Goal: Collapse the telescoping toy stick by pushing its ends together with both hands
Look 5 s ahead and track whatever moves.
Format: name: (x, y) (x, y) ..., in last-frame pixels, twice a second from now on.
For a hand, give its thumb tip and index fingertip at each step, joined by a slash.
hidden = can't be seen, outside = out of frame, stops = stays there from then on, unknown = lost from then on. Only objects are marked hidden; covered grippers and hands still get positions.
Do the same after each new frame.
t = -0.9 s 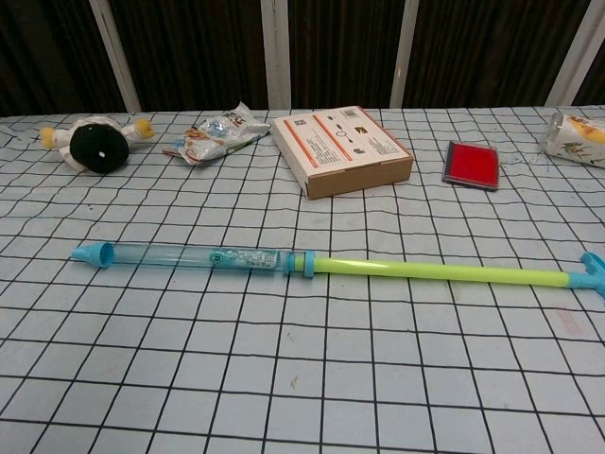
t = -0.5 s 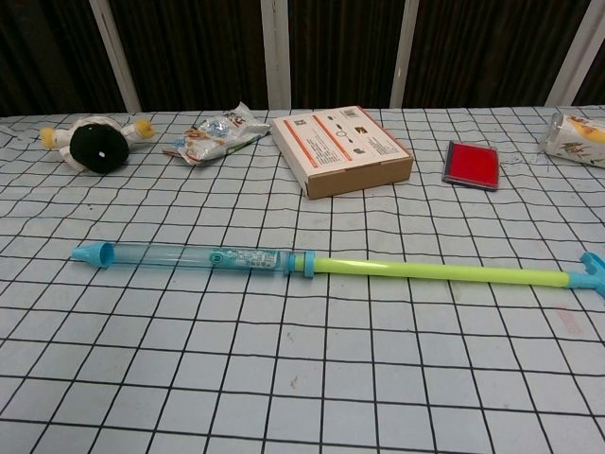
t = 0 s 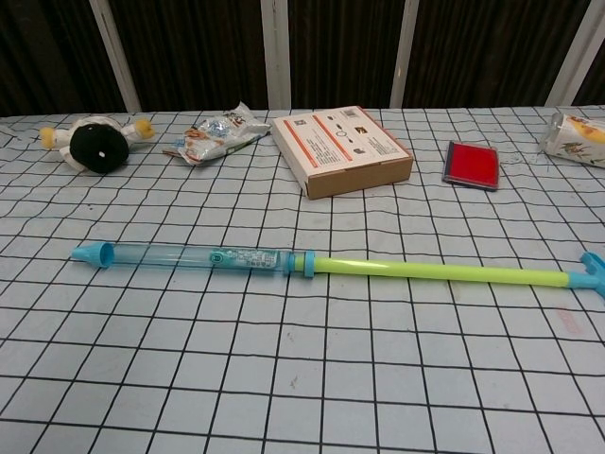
left robot hand: outside outside outside outside outside outside outside outside (9, 218)/(74, 141) (70, 250)/(106, 198) (101, 259)/(122, 222)
right robot hand: outside (592, 260)/(552, 193) (542, 269)/(516, 213) (551, 278)/(535, 236) (564, 286)/(552, 253) (572, 287)/(564, 262) (574, 286)/(571, 267) (570, 280)/(565, 264) (569, 278)/(565, 262) (571, 277)/(568, 261) (574, 277)/(570, 261)

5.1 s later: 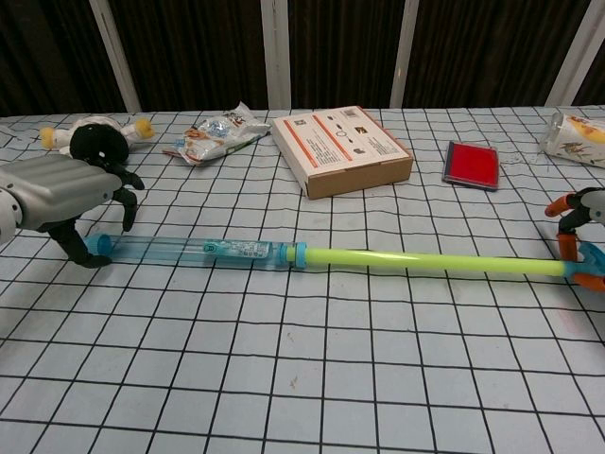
blue and green telescoping toy stick: (338, 256) (340, 253) (330, 245) (333, 244) (342, 245) (353, 250) (358, 256) (360, 262) (357, 282) (355, 293) (355, 292)
left robot hand: (110, 261)/(127, 229) (109, 251)/(118, 232) (98, 236)/(107, 217) (108, 236)/(117, 216) (137, 245)/(146, 223) (167, 256)/(173, 233) (187, 264)/(193, 241) (196, 269)/(202, 245) (185, 284)/(217, 217) (131, 275)/(180, 170) outside
right robot hand: (575, 277)/(570, 261) (576, 275)/(571, 260) (565, 273)/(562, 257) (556, 271)/(551, 253) (546, 266)/(542, 250) (538, 267)/(533, 250) (527, 272)/(522, 253) (520, 279)/(514, 260) (525, 278)/(496, 227) (559, 260)/(513, 183) outside

